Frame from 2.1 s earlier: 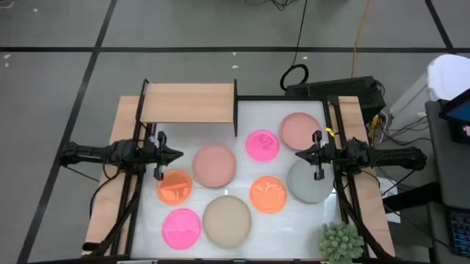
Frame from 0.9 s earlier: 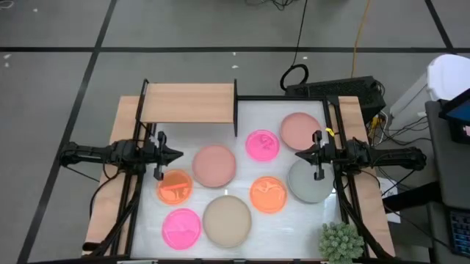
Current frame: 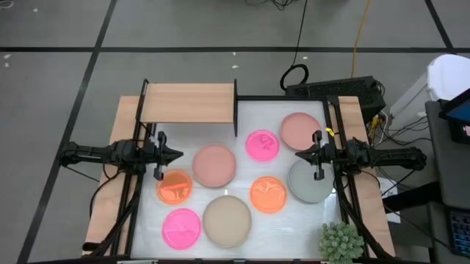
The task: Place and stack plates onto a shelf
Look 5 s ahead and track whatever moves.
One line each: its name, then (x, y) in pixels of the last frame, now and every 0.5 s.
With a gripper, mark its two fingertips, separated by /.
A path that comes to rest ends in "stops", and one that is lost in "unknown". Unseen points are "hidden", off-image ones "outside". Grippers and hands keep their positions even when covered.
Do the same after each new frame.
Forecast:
robot's left gripper: (183, 154)/(183, 155) (183, 154)/(183, 155) (183, 153)/(183, 155) (183, 152)/(182, 153) (168, 137)/(168, 138) (171, 134)/(171, 135) (177, 138)/(177, 139) (185, 149)/(185, 150) (187, 151)/(187, 152) (187, 150)/(187, 151) (186, 156)/(186, 157)
robot's right gripper: (295, 154)/(295, 154) (295, 154)/(295, 154) (295, 154)/(295, 154) (295, 154)/(295, 154) (295, 154)/(295, 154) (295, 154)/(295, 154) (295, 154)/(295, 154) (298, 149)/(298, 149) (297, 128)/(297, 128) (284, 129)/(284, 129) (277, 143)/(277, 143)

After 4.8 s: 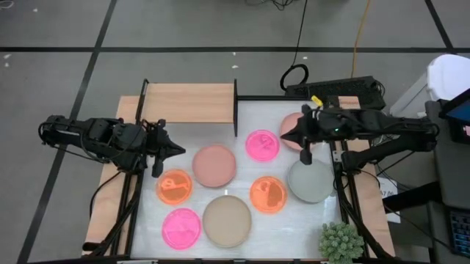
robot's left gripper: (186, 150)/(186, 152) (191, 170)/(191, 171) (201, 185)/(201, 186) (202, 195)/(202, 197) (192, 213)/(192, 214) (186, 218)/(185, 226) (175, 240)/(171, 252) (170, 247)/(165, 258) (171, 239)/(167, 250) (165, 243)/(163, 248) (168, 241)/(165, 246)
robot's right gripper: (280, 138)/(280, 138) (274, 153)/(274, 153) (277, 157)/(277, 157) stops

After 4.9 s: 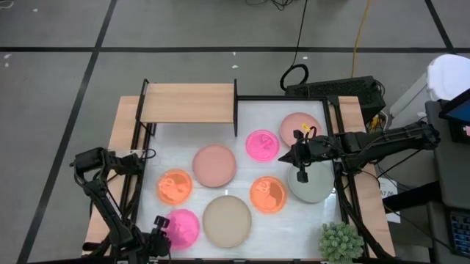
small translucent pink plate: (180, 230) (168, 224) (172, 221) (176, 219) (180, 217) (188, 208) (191, 181) (192, 143) (183, 112) (171, 101) (164, 98)
robot's left gripper: (167, 241)/(165, 246) (171, 241)/(169, 246) (173, 239)/(172, 243) (172, 239)/(172, 239) (174, 234)/(174, 234) (179, 225)/(179, 225) (189, 206)/(189, 206) (191, 163)/(191, 163) (186, 127)/(186, 127) (179, 115)/(179, 115) (172, 110)/(172, 110)

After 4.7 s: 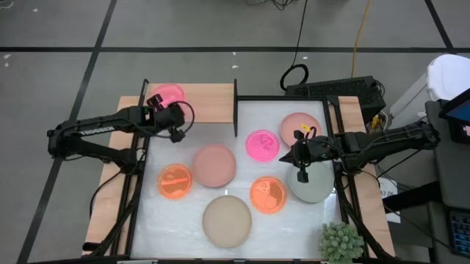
robot's left gripper: (175, 114)/(175, 114) (170, 107)/(170, 107) (173, 109)/(173, 109) (171, 110)/(171, 111) (171, 108)/(173, 110) (177, 108)/(179, 111) (192, 119)/(194, 122) (198, 146)/(200, 149) (198, 159)/(199, 162) (203, 172)/(204, 175) (204, 179)/(205, 183)
robot's right gripper: (279, 160)/(279, 160) (278, 160)/(278, 160) (278, 160)/(278, 160) (278, 160)/(278, 160) (278, 160)/(278, 160) (278, 160)/(278, 160) (280, 155)/(280, 155) (284, 150)/(284, 149) (285, 150)/(286, 146) (290, 146)/(292, 142) (289, 148)/(291, 142)

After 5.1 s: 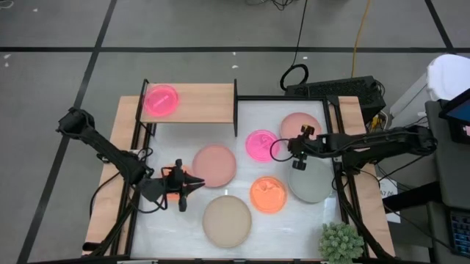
large dusty pink plate: (300, 131) (300, 131) (295, 128) (290, 125) (284, 112) (259, 105) (227, 99) (213, 98) (209, 100) stops
robot's right gripper: (290, 148)/(292, 143) (292, 149)/(293, 144) (292, 147)/(292, 146) (286, 143)/(286, 143) (281, 136)/(281, 136) (262, 130)/(262, 130) (232, 123)/(232, 123) (219, 120)/(219, 120) stops

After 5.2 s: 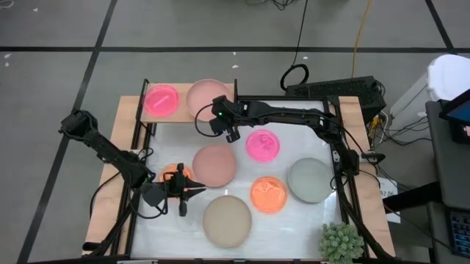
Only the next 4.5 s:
robot's left gripper: (205, 186)/(206, 190) (205, 186)/(206, 190) (205, 186)/(206, 190) (205, 186)/(206, 190) (205, 187)/(205, 191) (205, 187)/(205, 191) (205, 187)/(205, 191) (200, 195)/(200, 198) (190, 196)/(190, 199) (186, 194)/(186, 197)
robot's right gripper: (217, 120)/(217, 120) (215, 119)/(215, 116) (215, 121)/(213, 116) (215, 122)/(214, 116) (234, 134)/(234, 127) (259, 160)/(258, 153) (273, 173)/(273, 167) (275, 180)/(274, 174) stops

